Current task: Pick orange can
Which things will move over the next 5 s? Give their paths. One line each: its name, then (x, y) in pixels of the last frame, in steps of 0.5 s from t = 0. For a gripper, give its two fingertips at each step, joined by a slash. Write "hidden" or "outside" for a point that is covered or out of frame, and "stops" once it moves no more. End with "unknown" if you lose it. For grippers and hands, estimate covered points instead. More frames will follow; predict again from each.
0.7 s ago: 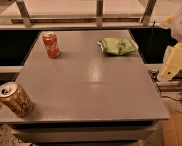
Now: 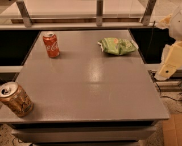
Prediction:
robot gripper: (156, 26)/(157, 79) (142, 30)/(148, 86) (127, 34)/(139, 92) (110, 43)/(123, 107) (98, 50)/(111, 115) (88, 56)/(98, 116) (78, 62)/(84, 117) (63, 66)/(69, 117) (48, 67)/(54, 117) (33, 69)/(40, 121) (20, 72)/(29, 126)

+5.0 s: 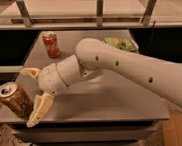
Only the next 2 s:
orange can: (16, 99) (16, 99) (15, 98) (15, 97) (14, 95)
robot gripper: (20, 72)/(29, 126) (13, 75)/(24, 128) (11, 78)/(19, 123) (10, 80)/(15, 116) (10, 83)/(10, 109)

